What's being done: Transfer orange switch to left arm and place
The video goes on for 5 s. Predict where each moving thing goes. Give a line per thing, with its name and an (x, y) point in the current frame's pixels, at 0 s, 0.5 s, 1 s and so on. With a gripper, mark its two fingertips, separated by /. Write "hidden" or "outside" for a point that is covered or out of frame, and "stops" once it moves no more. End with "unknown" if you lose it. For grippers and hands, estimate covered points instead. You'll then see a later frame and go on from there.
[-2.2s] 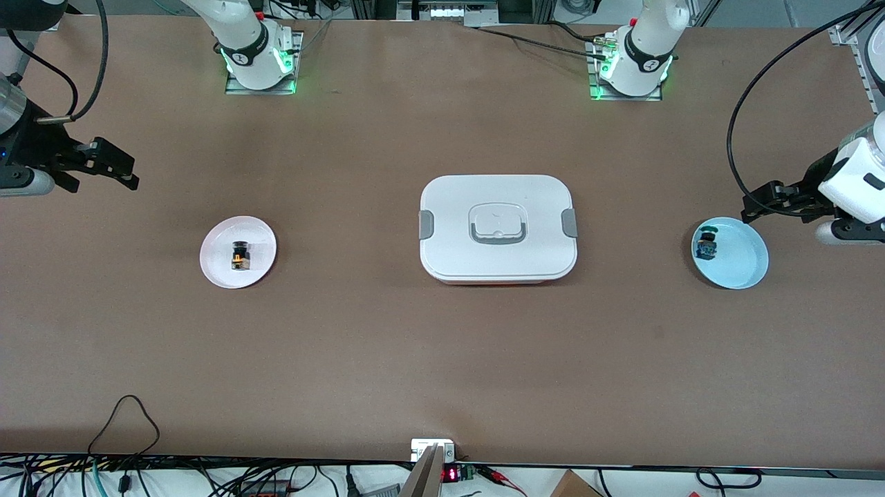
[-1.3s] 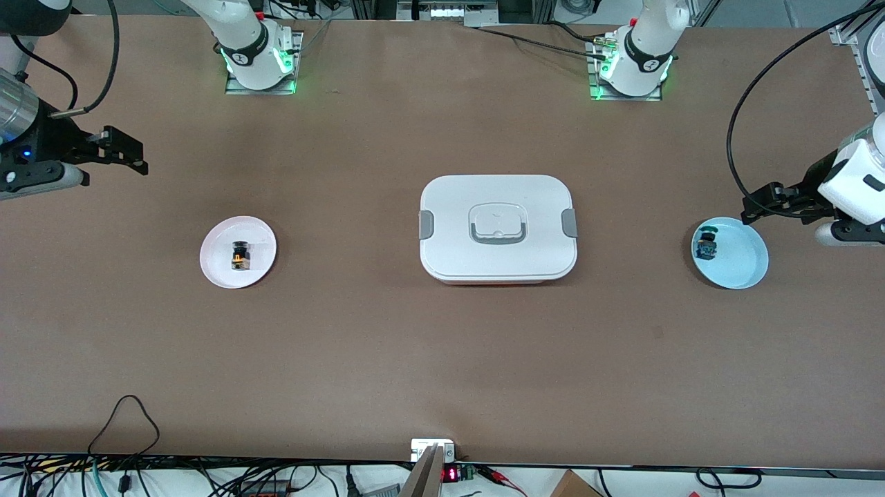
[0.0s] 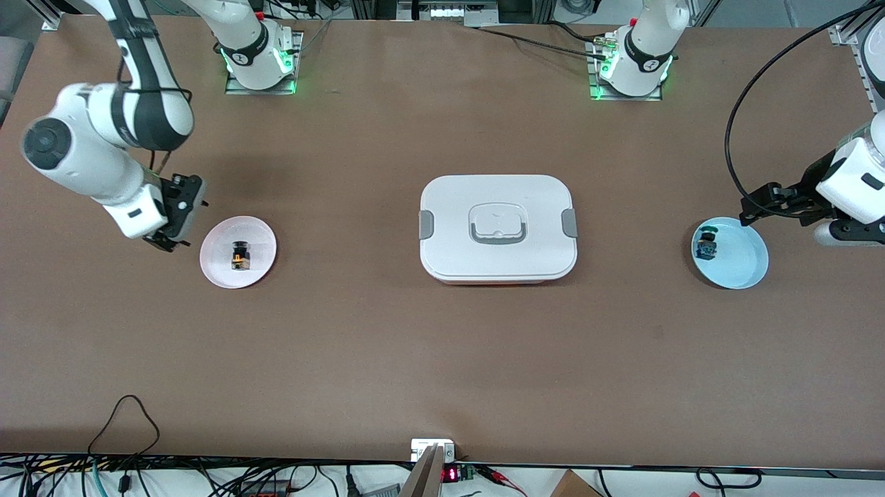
orange and black switch: (241, 255) (241, 255) (241, 255) (241, 255) (241, 255) (239, 256) (225, 257) (161, 221) (168, 178) (243, 171) (344, 190)
robot's left gripper: (743, 221)/(798, 222) (743, 221)/(798, 222) (745, 221)/(800, 221) (745, 221)/(800, 221) (745, 222)/(800, 222) (745, 222)/(801, 222) (746, 222)/(801, 222) (746, 222)/(801, 222) (747, 222)/(802, 222) (746, 222)/(803, 223) (720, 204)/(771, 207)
robot's right gripper: (184, 243)/(201, 207) (212, 260)/(222, 225) (228, 265)/(234, 230) (231, 269)/(235, 235) (233, 272)/(237, 239) (235, 270)/(237, 245) (218, 272)/(220, 244) (157, 240)/(160, 205) (142, 182)/(145, 144) (257, 195)/(252, 156) (355, 220)/(348, 182)

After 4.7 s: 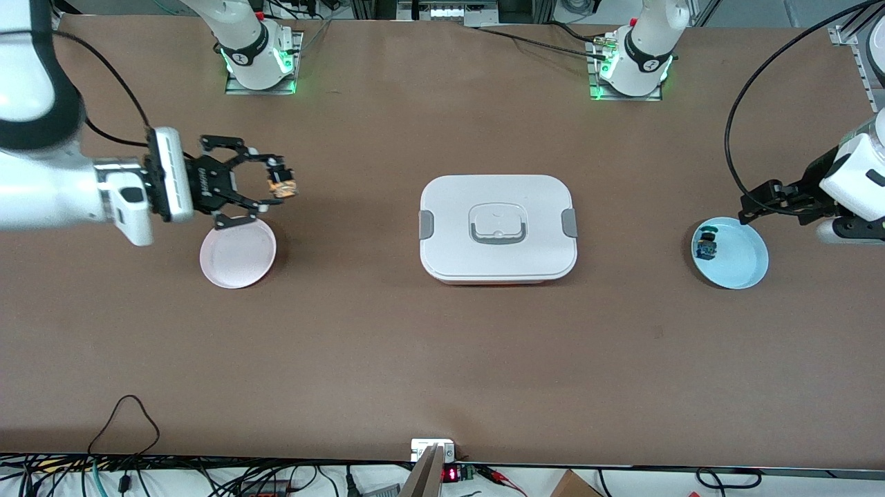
orange and black switch: (281, 179) (403, 198) (496, 180) (506, 182) (507, 187) (506, 192) stops
robot's left gripper: (735, 214)/(788, 215) (701, 204)/(750, 208) (672, 186)/(708, 196) (646, 179)/(657, 196) (588, 190)/(581, 201) (548, 209)/(542, 212) (530, 211)/(523, 213) (509, 198)/(505, 202) (503, 193)/(500, 198) (496, 193)/(494, 196) (495, 193)/(494, 195)
robot's right gripper: (305, 208)/(298, 170) (409, 222)/(404, 182) (510, 198)/(511, 156) (507, 207)/(509, 164) (507, 213)/(509, 172) (506, 216)/(508, 175) stops

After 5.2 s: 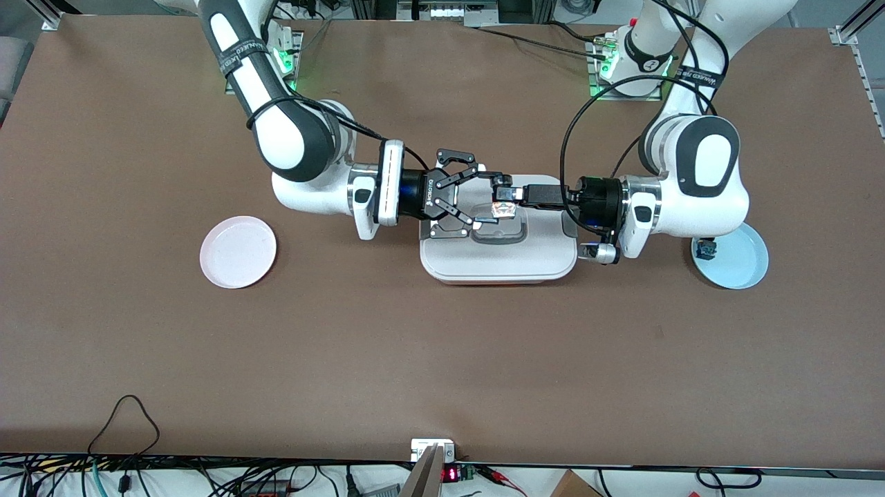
orange and black switch: (503, 197) (510, 199) (542, 200) (595, 200) (634, 199) (682, 204) (717, 220) (751, 237) (772, 248) (752, 245) (736, 243)
robot's left gripper: (495, 193)/(494, 195) (495, 194)/(494, 196) (531, 197)/(529, 199) (587, 196)/(587, 199) (621, 192)/(626, 198) (681, 193)/(689, 203) (755, 206)/(764, 219) (776, 227)/(781, 242) (776, 244)/(779, 258) (749, 239)/(751, 252) (739, 237)/(741, 250)
robot's right gripper: (501, 221)/(504, 180) (426, 248)/(425, 193) (310, 233)/(299, 180) (227, 210)/(220, 155) (111, 162)/(136, 115) (20, 109)/(76, 73) (5, 88)/(76, 76) outside/(70, 75) (88, 164)/(139, 156) (95, 160)/(145, 152) (94, 160)/(146, 150)

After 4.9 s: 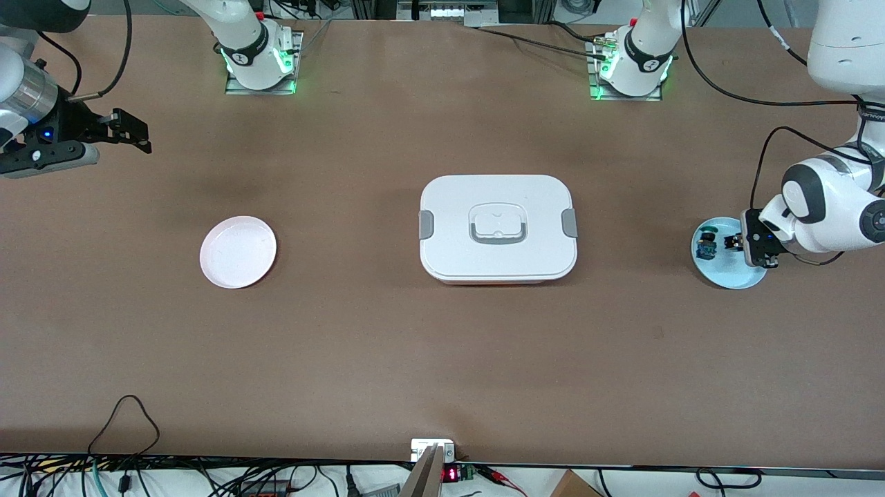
robot's left gripper: (739, 237)/(741, 250) (738, 234)/(741, 260) (761, 226)/(767, 263) (788, 215)/(800, 257) (783, 209)/(805, 254) (760, 203)/(801, 239) (706, 189)/(753, 207) (722, 193)/(773, 204) (735, 198)/(786, 200) (743, 200)/(794, 200) (746, 201)/(798, 201)
robot's right gripper: (96, 159)/(146, 150) (87, 190)/(141, 180) (90, 199)/(144, 188) (97, 199)/(150, 188) stops

